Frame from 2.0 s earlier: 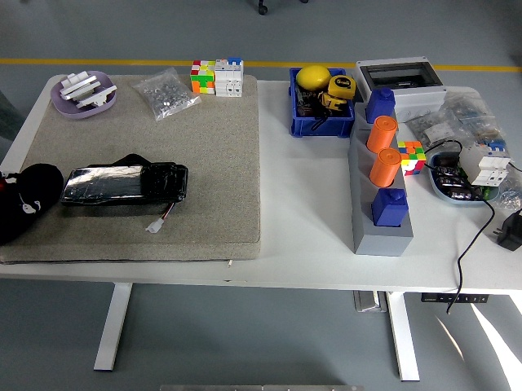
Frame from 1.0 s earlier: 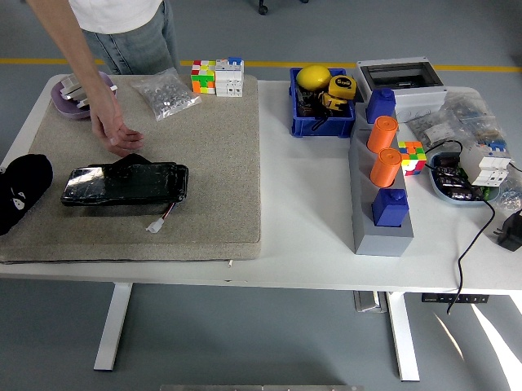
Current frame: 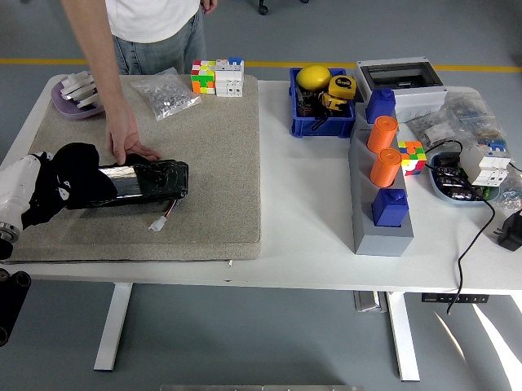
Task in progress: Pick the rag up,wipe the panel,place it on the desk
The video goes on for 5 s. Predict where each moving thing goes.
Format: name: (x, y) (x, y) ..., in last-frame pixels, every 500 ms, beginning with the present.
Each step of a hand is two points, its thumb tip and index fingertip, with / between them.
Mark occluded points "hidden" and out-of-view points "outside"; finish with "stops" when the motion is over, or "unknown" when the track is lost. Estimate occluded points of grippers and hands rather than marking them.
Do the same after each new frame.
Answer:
black rag: (69, 181) (101, 180) (132, 183) (160, 184) (158, 183) (129, 180) (92, 179) (62, 181) (67, 181) (120, 179) (160, 185)
robot hand: (62, 181)/(62, 161) (95, 180)/(97, 161) (127, 183)/(133, 162) (157, 185)/(168, 164) (156, 184)/(167, 163) (124, 179)/(134, 158) (86, 179)/(90, 160) (55, 181)/(55, 161) (60, 181)/(60, 160) (114, 179)/(121, 158) (157, 185)/(169, 163)
human hand on the right: (206, 8)/(206, 14) (203, 5)/(205, 11) (205, 10)/(205, 16) (208, 14)/(208, 20) (205, 15)/(205, 21) (193, 15)/(194, 21) (187, 3)/(188, 8) (204, 5)/(204, 11) (210, 14)/(209, 20) stops

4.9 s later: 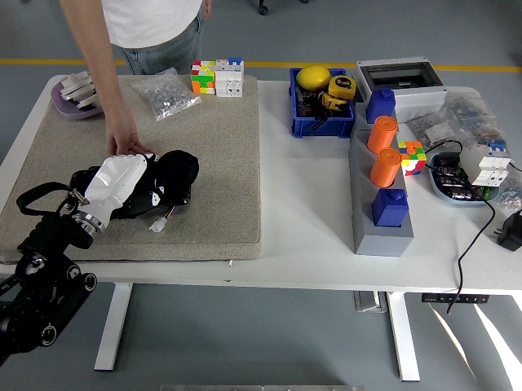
black rag: (157, 184) (172, 187) (144, 183) (108, 183) (77, 182) (60, 182) (86, 179) (127, 180) (163, 183) (164, 185) (143, 182)
robot hand: (153, 184)/(165, 162) (170, 188)/(184, 167) (140, 184)/(152, 162) (103, 183)/(111, 163) (71, 183)/(75, 164) (53, 183)/(55, 164) (80, 180)/(82, 160) (123, 181)/(133, 160) (161, 185)/(173, 163) (162, 187)/(175, 165) (139, 184)/(149, 162)

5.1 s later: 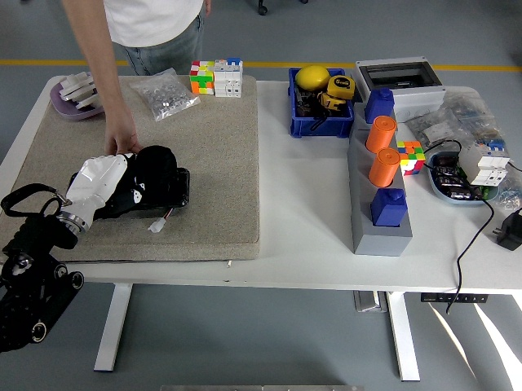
black rag: (137, 182) (113, 179) (85, 181) (57, 182) (32, 191) (31, 199) (31, 203) stops
robot hand: (133, 183)/(142, 161) (107, 181)/(113, 160) (79, 182)/(83, 163) (50, 182)/(51, 164) (23, 191)/(26, 174) (20, 194)/(25, 179) (11, 188)/(26, 166) (3, 182)/(22, 142) (5, 186)/(28, 152) (6, 189)/(33, 164) (4, 190)/(27, 170)
human hand on the right: (207, 10)/(206, 16) (194, 7)/(195, 12) (213, 20)/(215, 25) (232, 33)/(240, 36) (193, 35)/(204, 43) outside outside outside outside outside outside

